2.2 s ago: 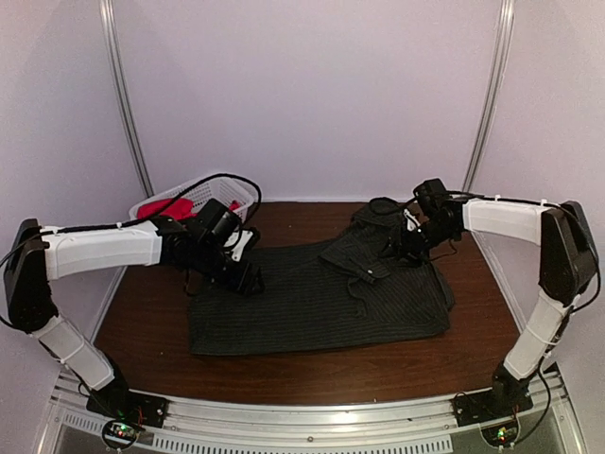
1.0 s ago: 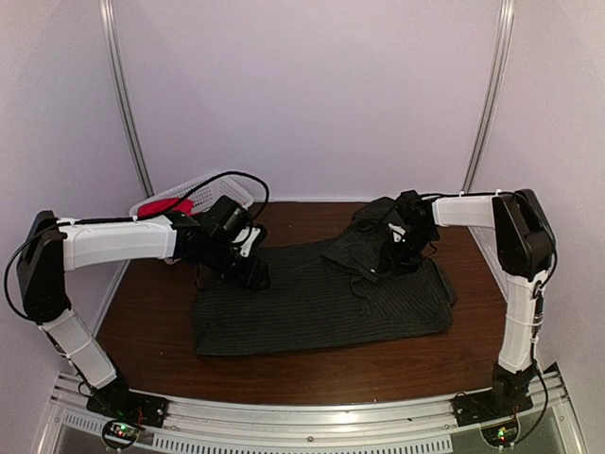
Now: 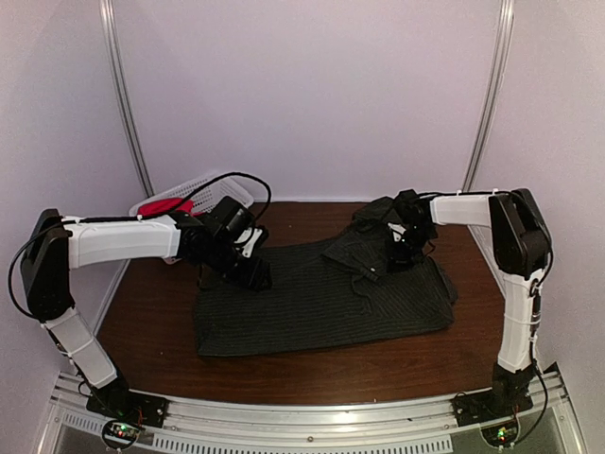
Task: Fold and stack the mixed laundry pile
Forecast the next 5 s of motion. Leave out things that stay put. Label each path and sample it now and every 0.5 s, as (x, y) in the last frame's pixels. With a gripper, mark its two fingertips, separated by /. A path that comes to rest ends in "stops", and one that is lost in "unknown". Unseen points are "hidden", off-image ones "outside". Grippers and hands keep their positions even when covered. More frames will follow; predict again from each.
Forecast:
left gripper: (256, 291)/(271, 286) (259, 286)/(274, 279) (274, 264)/(291, 251) (307, 211)/(323, 193) (315, 205)/(321, 192) (308, 186)/(310, 182) (305, 183)/(306, 180) (294, 212)/(296, 209) (258, 282)/(261, 279) (222, 310)/(232, 302) (215, 302)/(230, 290)
right gripper: (389, 270)/(393, 271) (381, 250)/(384, 252) (357, 206)/(359, 210) (329, 184)/(331, 188) (322, 179)/(324, 183) (332, 196)/(341, 205) (356, 242)/(376, 257) (363, 277)/(386, 291) (381, 268)/(404, 280) (379, 282)/(406, 291) (378, 295)/(404, 303)

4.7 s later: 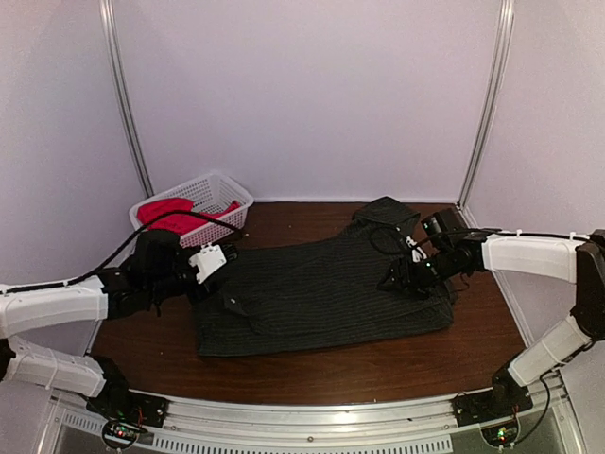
dark pinstriped shirt: (332, 291) (332, 291) (338, 302) (342, 313) stops
left gripper: (210, 300)/(224, 287) (220, 304)/(236, 293) (233, 325)/(252, 314) (239, 318)/(258, 306) (247, 281)/(263, 270) (244, 272)/(257, 262) (227, 275)/(240, 264) (223, 271)/(237, 261) (225, 266)/(238, 256) (227, 262)/(241, 252) (226, 256)/(240, 247)
right gripper: (378, 288)/(405, 297) (378, 302)/(403, 309) (388, 317)/(412, 322) (394, 278)/(418, 285) (371, 218)/(395, 222) (362, 212)/(385, 214) (358, 221)/(379, 226) (362, 226)/(377, 231) (368, 230)/(376, 234) (374, 233)/(382, 238) (357, 242)/(374, 246)

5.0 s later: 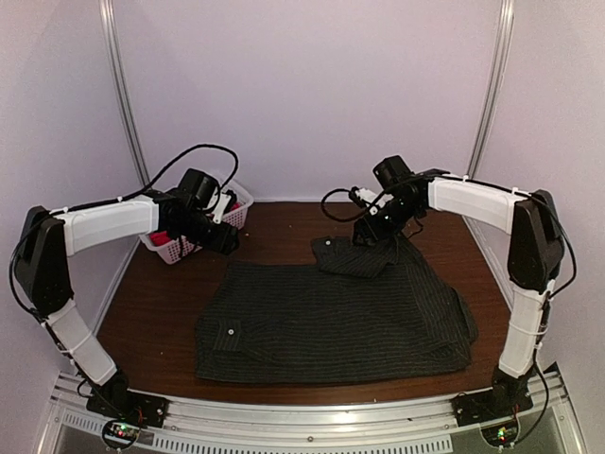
left gripper: (226, 255)/(239, 246) (232, 255)/(245, 246) (232, 254)/(246, 245) (233, 255)/(246, 246) (235, 257)/(246, 251) (237, 260)/(247, 255) (233, 262)/(242, 258) (229, 264)/(237, 260) (229, 265)/(235, 262) (228, 266)/(232, 265) (226, 259)/(228, 257)
right gripper: (354, 243)/(372, 247) (345, 275)/(362, 281) (358, 267)/(364, 270) (370, 234)/(377, 236) (387, 240)/(397, 244) (403, 247)/(418, 251) (404, 245)/(417, 250) (404, 244)/(414, 248) (404, 246)/(411, 249) (403, 247)/(406, 249) (405, 238)/(408, 241)

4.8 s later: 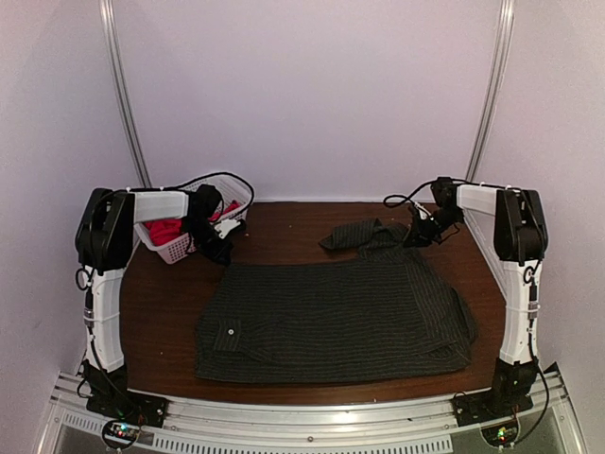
dark pinstriped shirt: (340, 316) (339, 302) (337, 310) (338, 317) (339, 323) stops
left gripper: (227, 266)/(230, 264) (223, 245)/(226, 243) (211, 265)/(214, 262) (210, 290)/(213, 287) (209, 311)/(213, 308) (210, 302)/(214, 299) (210, 291)/(215, 287) (207, 286)/(221, 281) (204, 281)/(226, 274) stops
right gripper: (403, 245)/(406, 247) (410, 225)/(413, 228) (418, 249)/(421, 252) (420, 275)/(423, 278) (422, 296)/(424, 299) (419, 286)/(422, 289) (416, 274)/(420, 277) (411, 271)/(421, 276) (406, 268)/(422, 276) (408, 266)/(426, 275) (417, 266)/(431, 273)

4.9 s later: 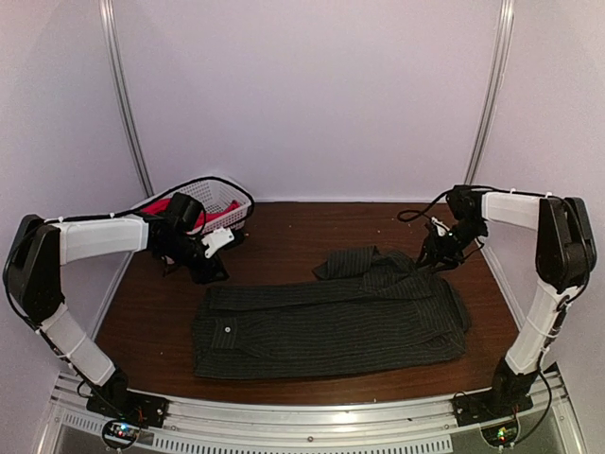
left gripper: (200, 284)/(229, 277) (200, 285)/(229, 278) (201, 287)/(229, 280) (201, 288)/(229, 281) (201, 288)/(229, 281) (202, 288)/(229, 281) (211, 271)/(236, 260) (219, 253)/(242, 238) (219, 253)/(243, 237) (218, 254)/(243, 237) (218, 257)/(242, 242)
right gripper: (416, 266)/(431, 273) (421, 268)/(434, 274) (422, 265)/(433, 269) (424, 271)/(433, 274) (425, 273)/(432, 276) (427, 273)/(432, 276) (412, 250)/(424, 254) (381, 235)/(399, 239) (355, 263)/(374, 266) (357, 261)/(375, 264) (363, 263)/(374, 264)

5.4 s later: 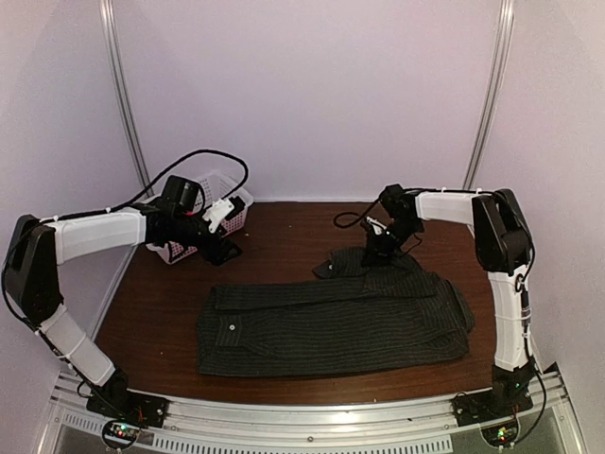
left gripper: (217, 266)/(242, 252) (218, 266)/(243, 253) (268, 269)/(297, 254) (312, 276)/(339, 261) (342, 266)/(350, 259) (331, 279)/(335, 276) (296, 285)/(308, 280) (289, 311)/(305, 302) (312, 339)/(328, 325) (335, 335)/(349, 319) (348, 322)/(360, 305)
right gripper: (362, 265)/(367, 267) (360, 232)/(364, 236) (361, 235)/(365, 238) (364, 226)/(367, 230) (370, 226)/(373, 229) (375, 253)/(378, 256) (375, 285)/(380, 288) (378, 291)/(384, 293) stops

